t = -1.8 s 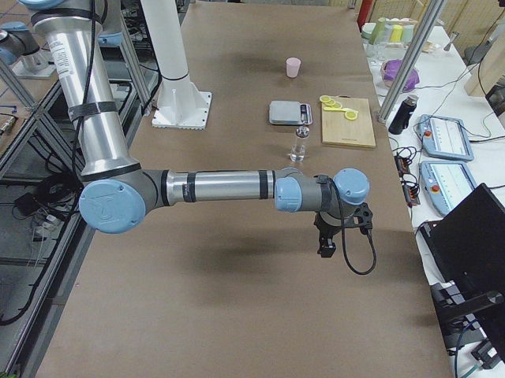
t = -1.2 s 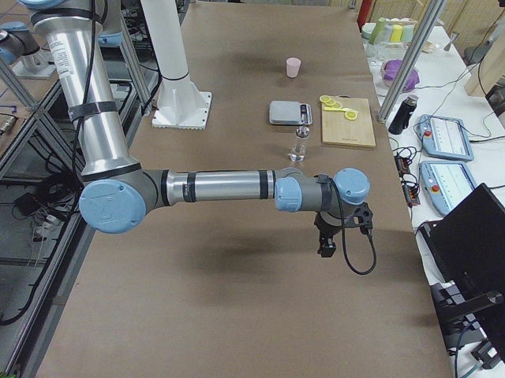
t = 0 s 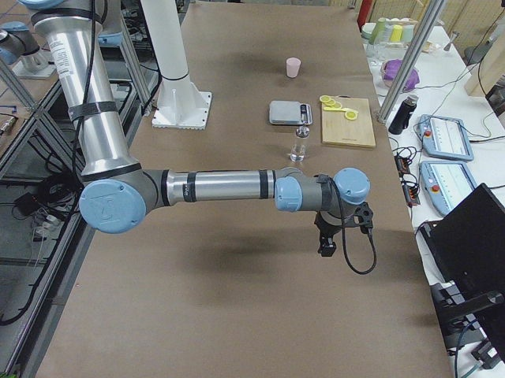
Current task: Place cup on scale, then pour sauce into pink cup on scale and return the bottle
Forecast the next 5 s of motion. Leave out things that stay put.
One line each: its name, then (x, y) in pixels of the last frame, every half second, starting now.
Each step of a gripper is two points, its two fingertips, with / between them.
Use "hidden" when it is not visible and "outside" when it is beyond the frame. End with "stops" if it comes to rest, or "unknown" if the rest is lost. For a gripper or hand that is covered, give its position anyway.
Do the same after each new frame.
pink cup: (293, 68) (293, 68) (293, 68) (293, 68) (293, 68) (293, 68) (294, 71) (295, 78) (297, 85) (294, 93) (289, 100)
robot's left gripper: outside outside/(310, 8) (302, 28)/(302, 37) (295, 45)/(296, 54) (296, 52)/(297, 60) (293, 56)/(294, 63) (292, 63)/(292, 63) (299, 59)/(299, 60) (296, 76)/(296, 76) (291, 91)/(291, 91) (286, 95)/(286, 96)
robot's right gripper: (317, 225)/(321, 251) (317, 225)/(321, 252) (317, 225)/(321, 251) (317, 225)/(321, 251) (318, 224)/(322, 250) (318, 224)/(322, 250) (319, 223)/(323, 250) (324, 217)/(329, 243) stops

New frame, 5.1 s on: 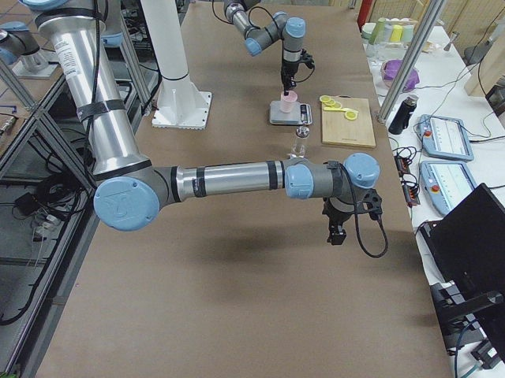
robot's left gripper: (286, 96)/(286, 96) (287, 84)/(292, 91) (292, 53)/(298, 62) (296, 35)/(300, 44) stops
robot's right gripper: (325, 215)/(330, 240) (332, 203)/(338, 228) (335, 151)/(345, 172) (313, 117)/(321, 134) (284, 109)/(289, 126) (275, 127)/(279, 142) (279, 136)/(284, 150) (286, 139)/(290, 153) (291, 138)/(296, 151) (297, 137)/(302, 150) (301, 137)/(306, 150)

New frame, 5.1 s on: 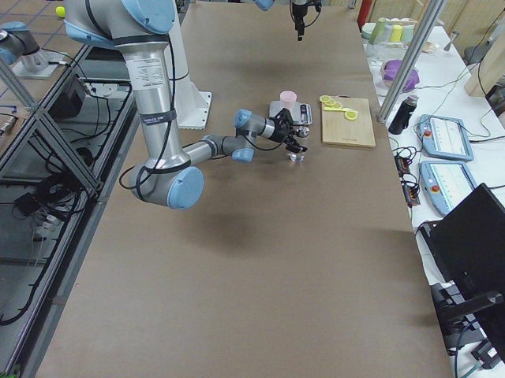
clear glass sauce bottle: (300, 144) (304, 139) (308, 134) (312, 129) (306, 121) (299, 113) (294, 106) (295, 106) (296, 107) (297, 111) (298, 119)
robot's right gripper: (302, 137)/(307, 150) (304, 138)/(309, 150) (310, 133)/(314, 142) (315, 129)/(322, 132) (307, 118)/(313, 114) (303, 114)/(307, 104) (300, 108)/(301, 95) (301, 110)/(301, 97) (303, 108)/(304, 96) (304, 110)/(306, 100) (303, 116)/(307, 111)

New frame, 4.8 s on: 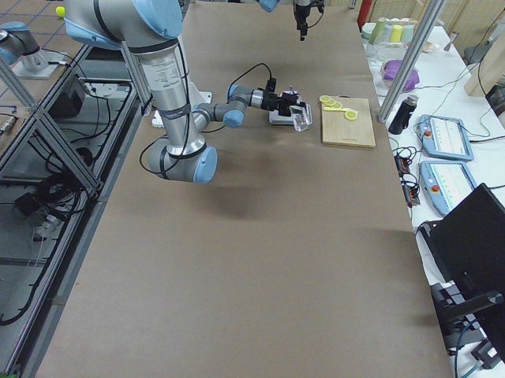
clear glass sauce bottle: (297, 113) (300, 127) (301, 141) (302, 154) (302, 162) (302, 165) stops
robot's right gripper: (303, 114)/(306, 107) (305, 120)/(309, 120) (307, 138)/(310, 146) (308, 152)/(310, 163) (309, 158)/(310, 169) (308, 162)/(310, 173) (308, 161)/(310, 173) (304, 161)/(307, 177) (299, 156)/(302, 173) (288, 158)/(291, 175) (277, 145)/(281, 164)

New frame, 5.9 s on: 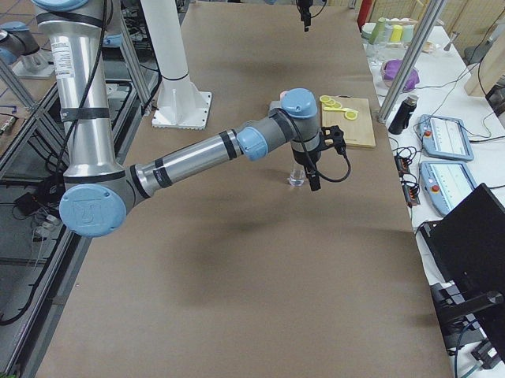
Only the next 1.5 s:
robot's left gripper: (302, 22)/(305, 32) outside/(313, 5) outside outside
robot's right gripper: (308, 167)/(315, 189) (309, 207)/(314, 232) (304, 223)/(306, 250) (300, 231)/(301, 259)

